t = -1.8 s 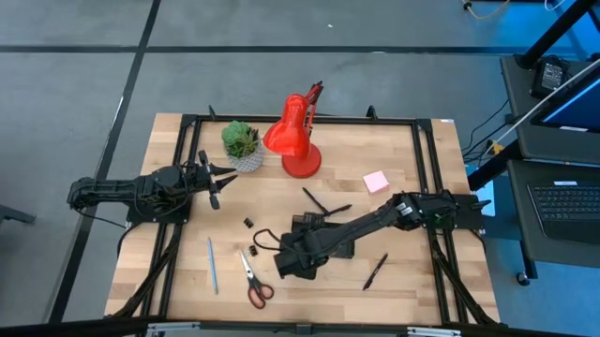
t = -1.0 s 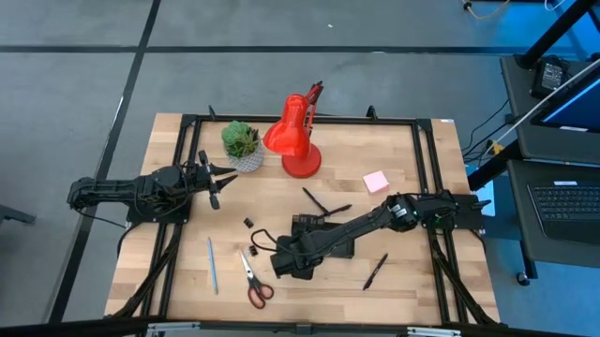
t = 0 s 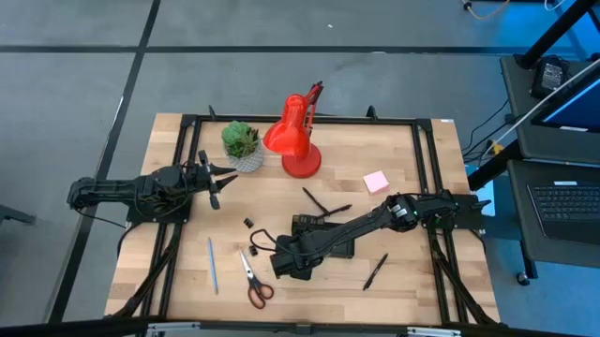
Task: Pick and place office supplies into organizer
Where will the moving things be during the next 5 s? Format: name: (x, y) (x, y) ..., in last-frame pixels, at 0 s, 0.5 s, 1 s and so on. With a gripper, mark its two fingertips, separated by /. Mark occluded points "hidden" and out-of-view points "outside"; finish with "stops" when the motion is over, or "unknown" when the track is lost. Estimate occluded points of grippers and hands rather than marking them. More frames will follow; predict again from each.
robot's right gripper: (300, 245)/(301, 239) (299, 246)/(300, 239) (300, 248)/(301, 241) (300, 248)/(301, 241) (300, 248)/(301, 241) (301, 254)/(303, 241) (314, 266)/(317, 252) (321, 252)/(324, 237) (296, 252)/(295, 236) (292, 252)/(287, 236) (289, 239)/(285, 225)

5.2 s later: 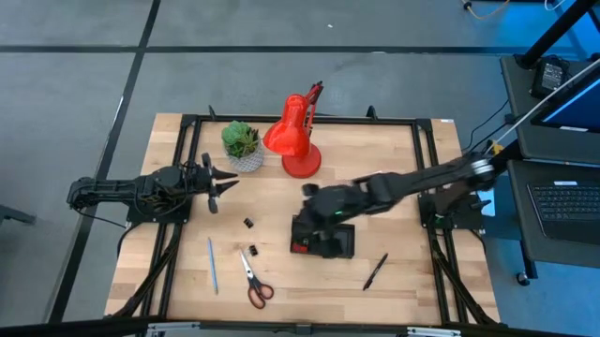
robot's left gripper: (238, 176)/(239, 181) (238, 177)/(239, 182) (238, 177)/(239, 183) (240, 194)/(237, 204) (248, 204)/(246, 212) (253, 212)/(251, 219) (255, 213)/(254, 220) (254, 214)/(253, 221) (254, 215)/(254, 222) (255, 217)/(254, 219) (259, 217)/(259, 217)
robot's right gripper: (299, 237)/(294, 222) (343, 231)/(339, 218) (356, 230)/(352, 218) stops

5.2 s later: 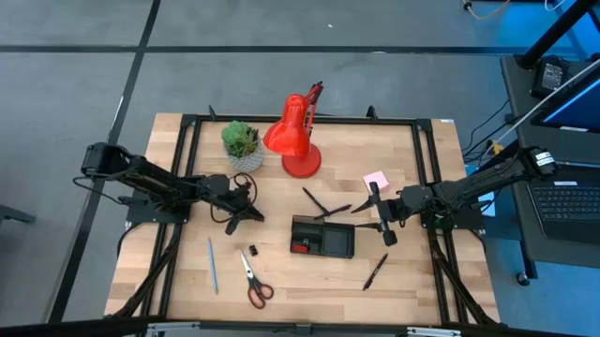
black binder clip: (261, 218) (275, 240) (296, 244) (308, 244) stops
robot's left gripper: (264, 219)/(264, 219) (273, 241)/(273, 241) (299, 247)/(299, 247) (311, 246)/(311, 246) (312, 242)/(312, 245) (307, 244)/(306, 251) (296, 222)/(296, 229) (289, 222)/(290, 229) (277, 248)/(274, 254) (260, 252)/(257, 257) (252, 252)/(249, 256)

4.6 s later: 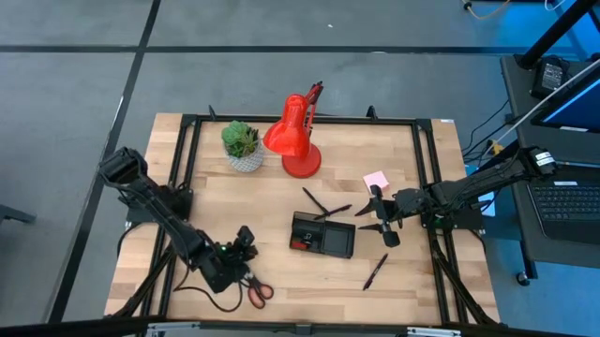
black binder clip: (253, 250) (253, 250) (253, 250) (254, 250) (270, 248) (293, 242) (301, 239) stops
robot's left gripper: (258, 252)/(255, 256) (253, 252)/(249, 256) (252, 250)/(249, 254) (252, 249)/(250, 251) (261, 250)/(261, 250) (294, 238)/(294, 238) (297, 238)/(297, 238) (297, 238)/(298, 243) (286, 225)/(287, 231) (269, 213)/(271, 219) (264, 209)/(265, 215)

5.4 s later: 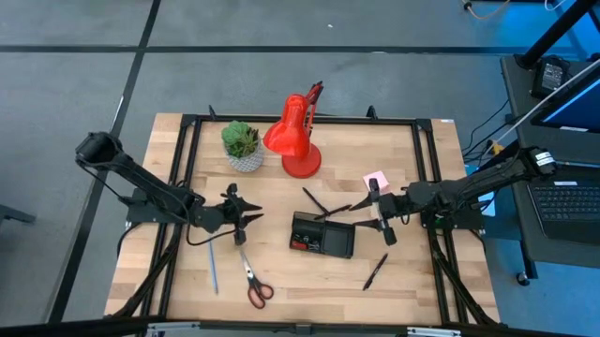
robot's left gripper: (263, 209)/(264, 214) (263, 211)/(263, 216) (263, 216)/(263, 221) (260, 224)/(259, 229) (257, 229)/(257, 234) (255, 230)/(254, 235) stops
robot's right gripper: (352, 224)/(349, 210) (348, 207)/(347, 193) (332, 184)/(338, 175) (308, 198)/(316, 191) (308, 201)/(318, 196) (311, 206)/(320, 200) (315, 208)/(324, 203) (316, 209)/(326, 204) (314, 211)/(324, 206) (308, 208)/(318, 204) (313, 205)/(324, 203)

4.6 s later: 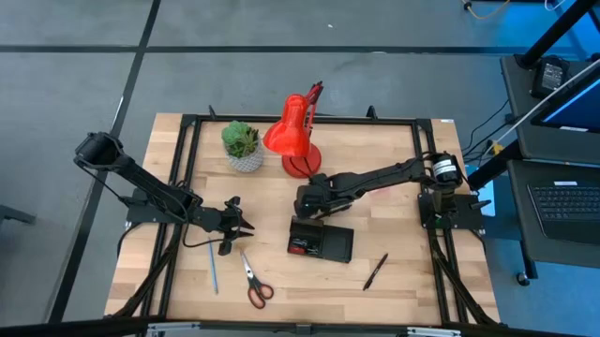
robot's right gripper: (311, 207)/(321, 204) (313, 204)/(324, 202) (315, 204)/(325, 203) (316, 205)/(326, 204) (316, 207)/(326, 205) (322, 206)/(324, 205) (321, 202)/(322, 201) (340, 203)/(342, 202) (337, 228)/(338, 226) (331, 214)/(329, 212) (323, 214)/(322, 212)

